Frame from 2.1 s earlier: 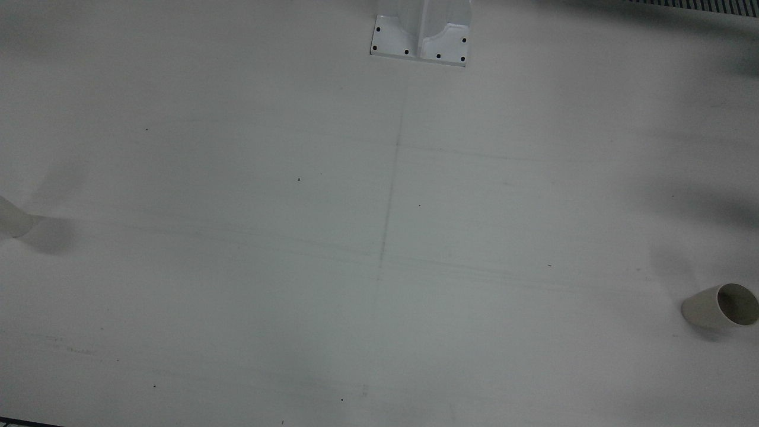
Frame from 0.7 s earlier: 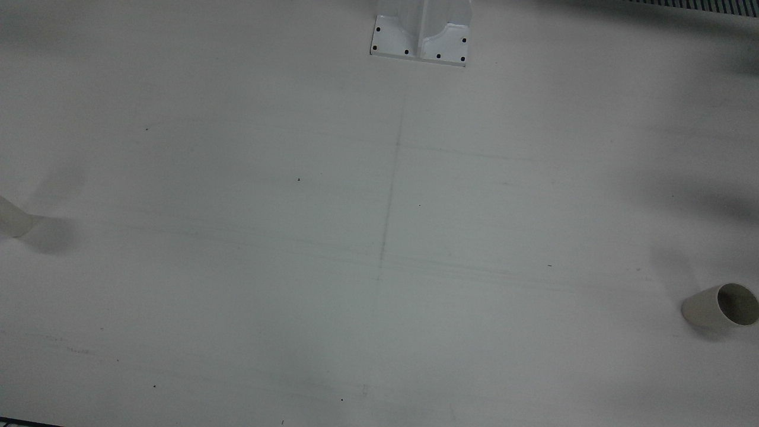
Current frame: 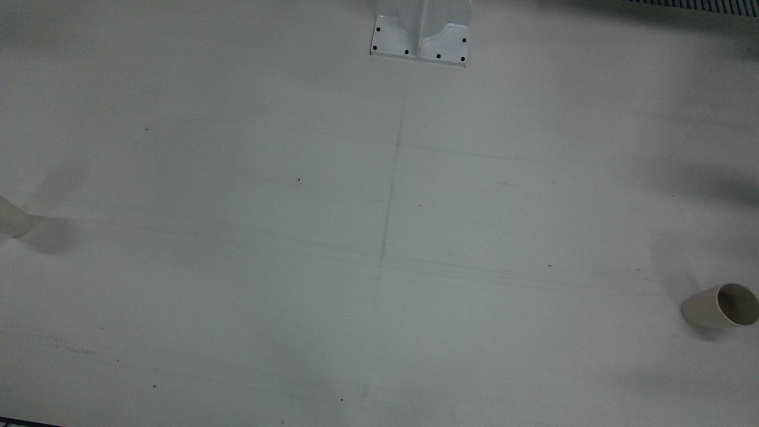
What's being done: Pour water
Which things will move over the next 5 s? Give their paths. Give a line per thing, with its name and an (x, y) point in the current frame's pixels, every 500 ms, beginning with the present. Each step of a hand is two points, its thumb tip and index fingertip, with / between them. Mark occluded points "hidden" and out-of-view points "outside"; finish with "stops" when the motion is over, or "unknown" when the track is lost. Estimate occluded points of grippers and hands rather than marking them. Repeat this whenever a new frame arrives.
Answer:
right robot hand: outside outside outside outside outside outside (740, 250)/(758, 355) (733, 253)/(754, 357) (720, 259)/(744, 361) (710, 262)/(736, 362) (700, 264)/(724, 359)

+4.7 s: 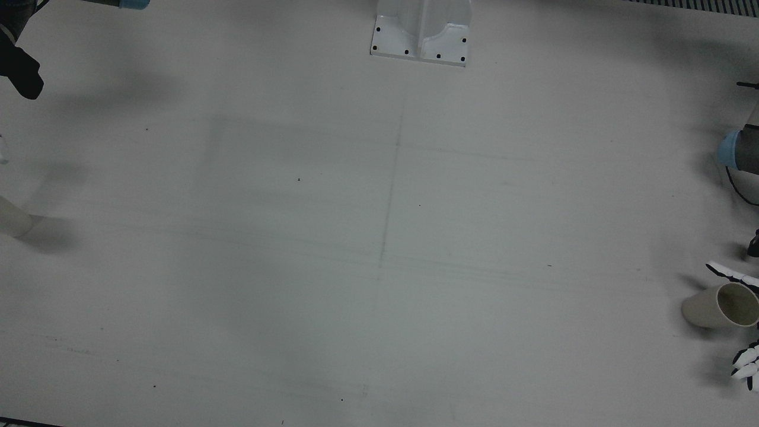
beige plastic cup: (720, 307) (717, 305) (715, 304) (709, 305) (703, 305) (693, 301) (676, 286) (648, 269) (625, 256) (621, 256) (616, 255)
right robot hand: (707, 263)/(733, 362) (696, 265)/(720, 357) (685, 266)/(707, 352) (678, 268)/(702, 340) (670, 271)/(697, 328) (661, 271)/(688, 315) (650, 266)/(669, 299) (623, 250)/(640, 282) (600, 237)/(616, 268) (596, 237)/(611, 268) (592, 236)/(606, 267)

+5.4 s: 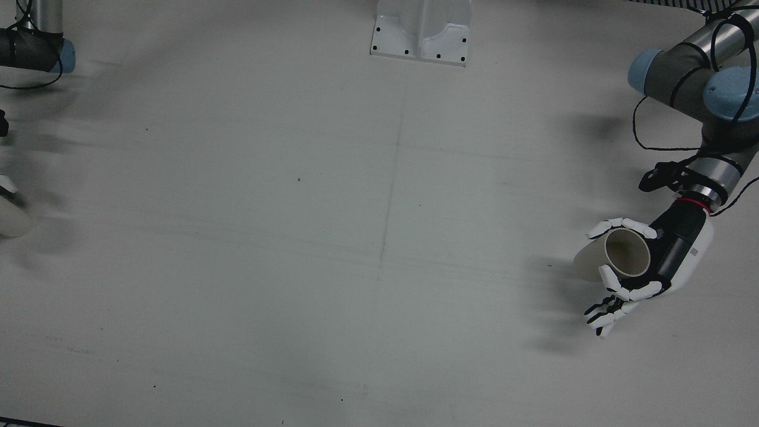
beige plastic cup: (612, 255) (613, 255) (614, 255) (608, 254) (542, 246) (475, 239) (405, 218) (333, 191) (307, 183) (303, 184) (299, 186)
off-white plastic cup: (2, 216) (5, 210) (8, 204) (11, 198) hidden hidden hidden (14, 85) (71, 102) (156, 126) (241, 151)
left robot hand: (20, 199)/(0, 243) (28, 202)/(11, 236) (35, 205)/(22, 228) (42, 208)/(32, 222) outside outside outside (52, 113)/(17, 139) (99, 119)/(78, 155) (170, 127)/(171, 180) (241, 136)/(263, 205)
right robot hand: (588, 236)/(602, 267) (589, 236)/(604, 267) (591, 236)/(606, 268) (585, 235)/(599, 267) (519, 227)/(526, 257) (454, 220)/(453, 247) (391, 198)/(380, 224) (330, 170)/(307, 196) (307, 161)/(279, 187) (304, 163)/(274, 188) (300, 165)/(269, 189)

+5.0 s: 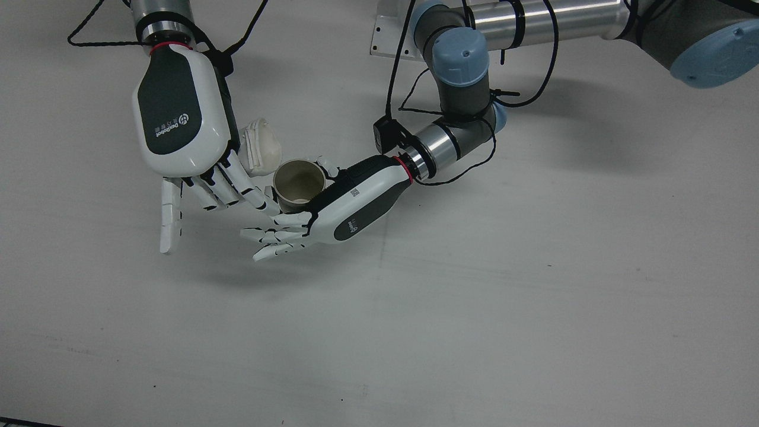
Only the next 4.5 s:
beige plastic cup: (299, 186) (340, 182) (381, 178) (453, 222) (526, 266) (599, 309) (647, 315) (691, 317) (702, 319) (708, 322)
off-white plastic cup: (241, 151) (144, 129) (47, 108) hidden hidden hidden hidden hidden hidden hidden
left robot hand: (241, 136)/(263, 205) (166, 131)/(163, 179) (91, 126)/(63, 152) outside outside outside outside outside outside outside
right robot hand: (300, 165)/(269, 189) (336, 159)/(311, 185) (372, 153)/(352, 181) (439, 197)/(427, 227) (506, 241)/(501, 272) (572, 285)/(575, 318) (620, 293)/(627, 325) (665, 296)/(675, 328) (675, 299)/(686, 330) (681, 303)/(693, 333)

